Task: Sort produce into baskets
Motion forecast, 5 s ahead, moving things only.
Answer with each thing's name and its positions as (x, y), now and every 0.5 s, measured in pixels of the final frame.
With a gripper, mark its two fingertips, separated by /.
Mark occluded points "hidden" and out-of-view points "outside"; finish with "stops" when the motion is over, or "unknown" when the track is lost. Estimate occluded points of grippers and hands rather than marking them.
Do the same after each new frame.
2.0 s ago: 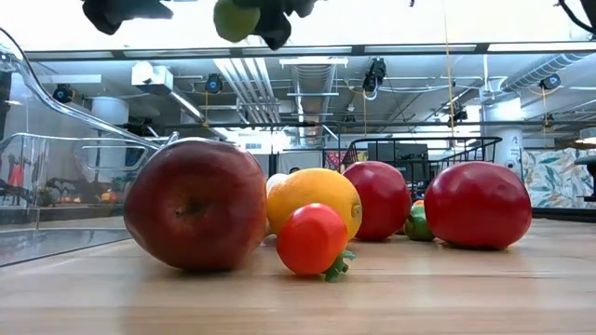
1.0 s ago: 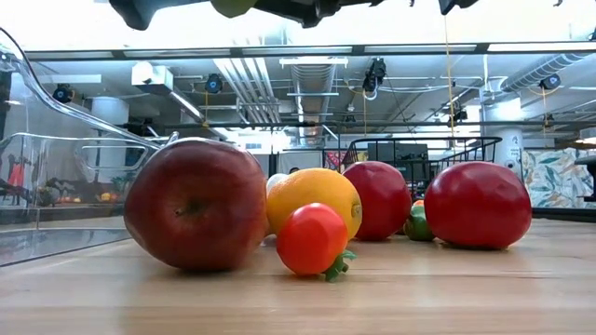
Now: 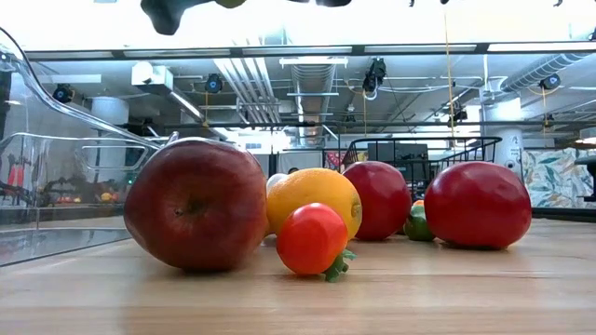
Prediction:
green lime: (230, 0) (230, 0) (232, 0) (233, 0) hidden hidden (34, 207) (34, 207) (35, 207) (31, 208) (27, 208)
robot's left gripper: outside (242, 9)/outside outside outside (114, 47)/(100, 23) (32, 125)/outside (37, 156)/outside (74, 127)/(32, 122) outside outside (192, 8)/outside
robot's right gripper: outside outside outside outside (257, 4)/(266, 11) (313, 15)/(318, 34) (322, 16)/(324, 38) (331, 20)/(333, 44) (373, 60)/(368, 84) (408, 86)/(401, 106) (449, 98)/(441, 121)

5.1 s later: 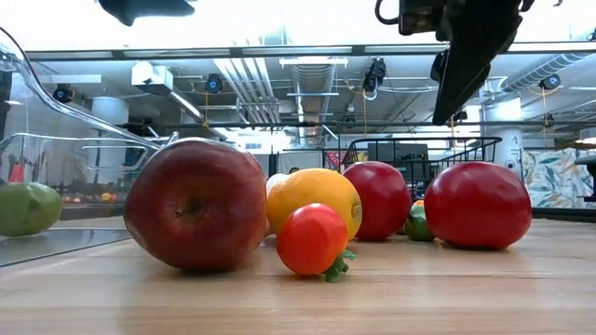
robot's left gripper: (193, 11)/outside (193, 13)/outside (193, 14)/outside (194, 16)/outside (193, 16)/outside (193, 16)/outside (193, 16)/outside (193, 17)/outside (193, 18)/(188, 0) stops
robot's right gripper: (444, 107)/(438, 126) (431, 153)/(426, 160) (426, 174)/(428, 181) (413, 193)/(418, 194) (405, 217)/(412, 213) (404, 223)/(409, 220) (409, 222)/(409, 222) (427, 208)/(427, 208) (430, 198)/(430, 198) (432, 205)/(431, 204) (433, 219)/(433, 212)

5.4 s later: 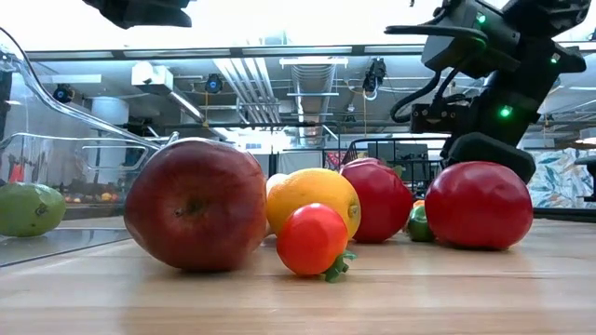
slender green vegetable: hidden hidden hidden (398, 148) (344, 43) hidden hidden hidden hidden hidden (312, 9)
robot's left gripper: (192, 21)/(187, 5) (193, 21)/(188, 4) (193, 20)/(188, 4) (193, 18)/outside outside outside outside outside outside outside outside
robot's right gripper: (436, 230)/(436, 224) (437, 230)/(437, 228) (432, 217)/(432, 216) (406, 145)/(406, 145) (337, 46)/(337, 46) outside outside outside outside outside (322, 6)/(326, 17)

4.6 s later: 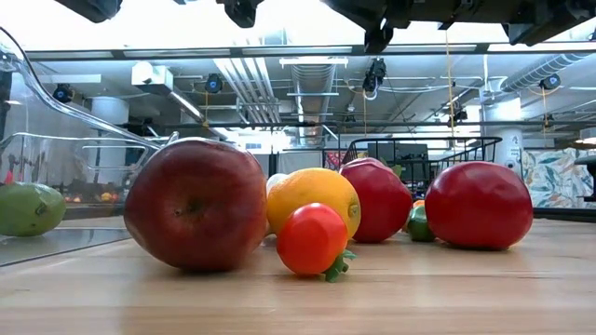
slender green vegetable: hidden (312, 9) (348, 61) (374, 99) hidden hidden hidden hidden hidden hidden hidden
robot's left gripper: outside outside (364, 45)/(365, 45) (384, 107)/(384, 107) (380, 125)/(380, 125) (378, 126)/(382, 125) (377, 98)/(381, 96) (326, 48)/(328, 44) (266, 28)/(266, 22) (228, 25)/(225, 17) (193, 42)/(189, 33)
robot's right gripper: outside (331, 12)/(335, 23) (377, 9)/(382, 19) (380, 12)/(385, 22) (379, 12)/(385, 24) (379, 12)/(385, 24) (381, 16)/(387, 29) (380, 14)/(387, 28) (379, 12)/(386, 27) (362, 14)/(371, 25) (358, 33)/(365, 41)

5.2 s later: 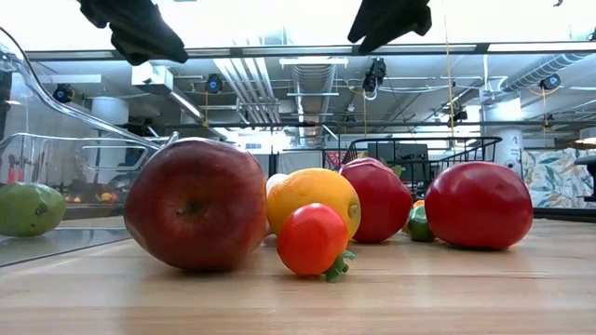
robot's left gripper: (183, 58)/(179, 51) (171, 54)/(167, 48) (155, 49)/(150, 43) (156, 54)/(151, 49) (156, 54)/(152, 48) (157, 53)/(153, 47) (160, 49)/(155, 43) (165, 45)/(161, 38) (180, 56)/(177, 50) (230, 41)/(227, 38) (272, 104)/(264, 105)
robot's right gripper: (352, 44)/(360, 54) (316, 46)/(329, 61) (319, 80)/(337, 91) (325, 80)/(343, 91) (325, 80)/(342, 91) (326, 80)/(342, 91) (351, 76)/(364, 84) (362, 83)/(371, 87) (364, 84)/(369, 86) (373, 56)/(378, 61) (383, 11)/(387, 24)

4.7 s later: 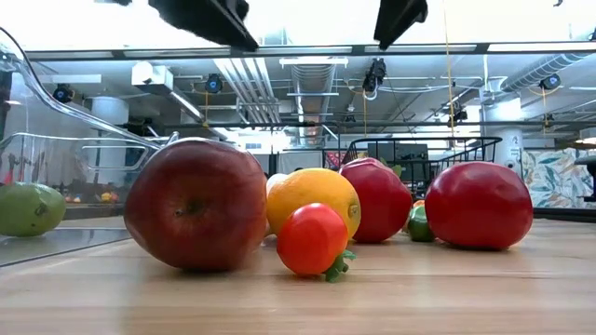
robot's left gripper: (253, 51)/(246, 48) (277, 124)/(269, 125) (280, 171)/(270, 173) (286, 180)/(277, 182) (279, 141)/(270, 140) (303, 107)/(296, 108) (305, 155)/(299, 156) (305, 185)/(291, 187) (310, 184)/(289, 188) (304, 197)/(282, 202) (299, 227)/(275, 232)
robot's right gripper: (380, 39)/(384, 47) (388, 8)/(391, 22) (388, 10)/(391, 24) (388, 11)/(391, 25) (389, 13)/(393, 28) (396, 5)/(399, 23) (397, 7)/(400, 23) (400, 14)/(403, 30) stops

